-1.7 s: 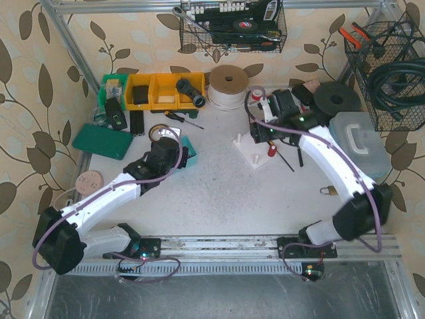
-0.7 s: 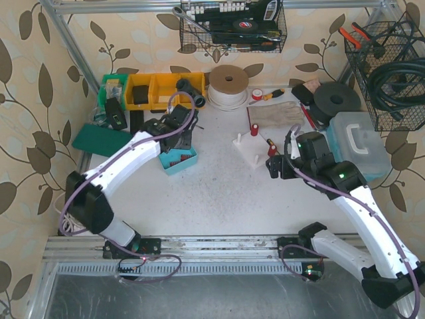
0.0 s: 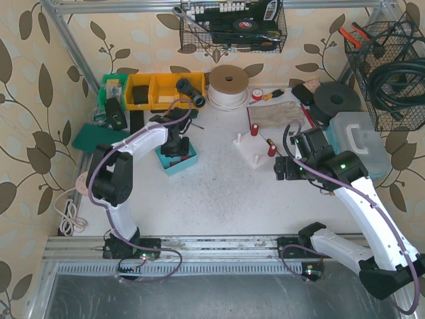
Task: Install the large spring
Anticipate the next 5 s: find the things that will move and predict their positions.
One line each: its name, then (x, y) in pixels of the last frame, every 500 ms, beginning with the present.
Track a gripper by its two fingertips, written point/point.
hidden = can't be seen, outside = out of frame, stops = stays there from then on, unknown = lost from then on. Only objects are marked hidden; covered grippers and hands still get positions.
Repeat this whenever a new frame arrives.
robot's left gripper: (175, 155)/(185, 155) (173, 145)/(182, 142) (175, 154)/(180, 150) (179, 158)/(186, 152) (181, 158)/(187, 153) (182, 152)/(185, 150) (179, 152)/(185, 147) (182, 154)/(188, 146) (184, 157)/(190, 149) (186, 152)/(191, 146) (183, 154)/(190, 147)
robot's right gripper: (275, 168)/(303, 167) (277, 168)/(305, 168) (280, 170)/(309, 169) (283, 173)/(311, 172) stops

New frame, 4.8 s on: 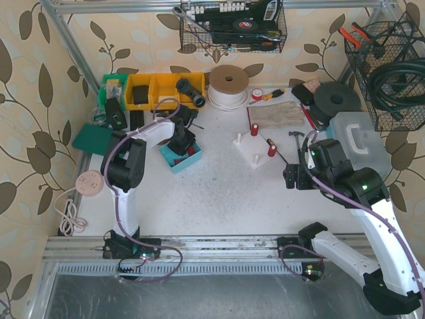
red coil spring: (191, 150) (190, 151) (190, 152) (189, 153) (189, 154) (190, 149) (199, 141) (220, 143) (232, 146) (235, 143) (238, 135)
robot's left gripper: (185, 154)/(191, 146) (182, 152)/(188, 147) (186, 149)/(192, 145) (185, 153)/(193, 150) (188, 156)/(195, 154) (187, 153)/(194, 152) (199, 131)/(207, 133) (221, 142)/(225, 149) (233, 142)/(236, 150) (232, 140)/(237, 151) (174, 137)/(193, 144)
robot's right gripper: (284, 173)/(313, 172) (286, 173)/(314, 173) (286, 173)/(314, 173) (286, 173)/(314, 173) (285, 173)/(314, 173) (284, 170)/(314, 170) (270, 152)/(295, 154) (247, 141)/(258, 145) (229, 143)/(237, 146) (231, 143)/(235, 144) (238, 134)/(243, 133)

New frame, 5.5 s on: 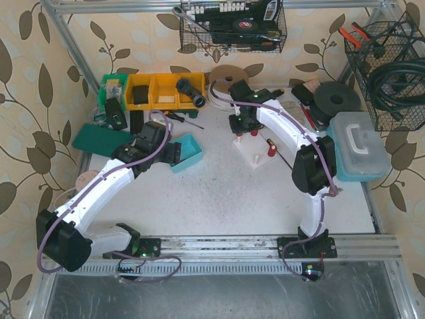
robot's left gripper: (158, 146)/(180, 150) (156, 147)/(178, 151) (154, 146)/(176, 150) (156, 144)/(175, 145) (173, 148)/(182, 149) (166, 149)/(176, 148) (176, 156)/(186, 157) (175, 156)/(185, 161) (174, 147)/(182, 153) (175, 145)/(181, 148) (175, 144)/(185, 142)
robot's right gripper: (237, 130)/(242, 129) (237, 133)/(242, 131) (233, 136)/(244, 132) (238, 128)/(260, 124) (258, 153)/(286, 147) (267, 160)/(294, 152) (270, 157)/(297, 148) (271, 158)/(298, 149) (270, 155)/(298, 146) stops

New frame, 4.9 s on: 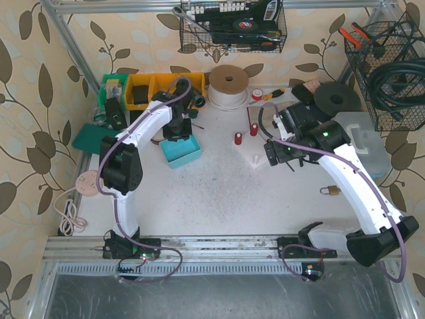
red coil spring: (179, 159) (179, 159) (179, 159) (179, 159) (178, 159) (179, 158) (179, 156) (180, 156) (185, 157) (189, 158) (189, 158)
robot's left gripper: (177, 141)/(185, 140) (174, 149)/(183, 145) (175, 159)/(186, 154) (180, 146)/(190, 143) (179, 146)/(189, 144) (171, 127)/(182, 131) (170, 133)/(179, 136) (172, 150)/(177, 152) (166, 150)/(173, 151) (177, 141)/(184, 142) (184, 152)/(192, 153)

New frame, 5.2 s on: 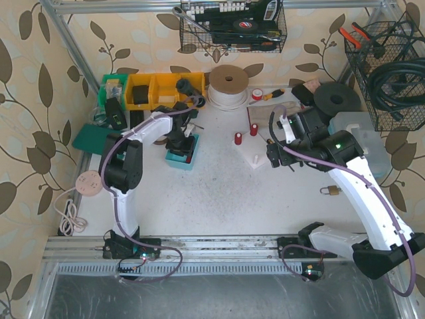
red coil spring: (189, 158) (187, 158) (186, 158) (193, 135) (210, 136) (226, 139) (232, 140) (233, 138) (239, 138) (250, 145) (258, 153)
robot's left gripper: (184, 156)/(193, 157) (181, 161)/(188, 163) (180, 159)/(186, 161) (184, 132)/(190, 135) (215, 138)/(219, 144) (228, 141)/(231, 148) (229, 140)/(232, 147) (230, 139)/(233, 146) (228, 137)/(233, 147) (182, 138)/(200, 143) (167, 147)/(187, 147)
robot's right gripper: (268, 154)/(295, 146) (268, 154)/(295, 146) (269, 153)/(298, 145) (264, 137)/(287, 135) (241, 126)/(250, 129) (227, 131)/(236, 135) (227, 134)/(239, 137) (226, 135)/(236, 138) (230, 137)/(233, 137) (254, 146)/(259, 145) (257, 148)/(262, 147)

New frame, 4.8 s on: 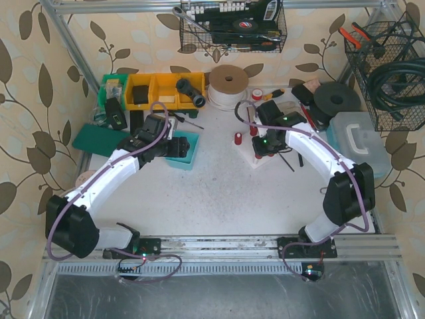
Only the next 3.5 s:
robot's left gripper: (169, 146)/(189, 146) (166, 146)/(186, 147) (165, 145)/(186, 147) (165, 145)/(186, 147) (159, 136)/(181, 139) (130, 147)/(153, 149) (122, 152)/(143, 152) (124, 151)/(144, 151)
robot's right gripper: (258, 152)/(263, 151) (256, 150)/(261, 148) (256, 153)/(261, 152) (254, 158)/(261, 156) (260, 145)/(286, 143) (286, 156)/(314, 154) (293, 155)/(318, 154) (291, 143)/(317, 142)

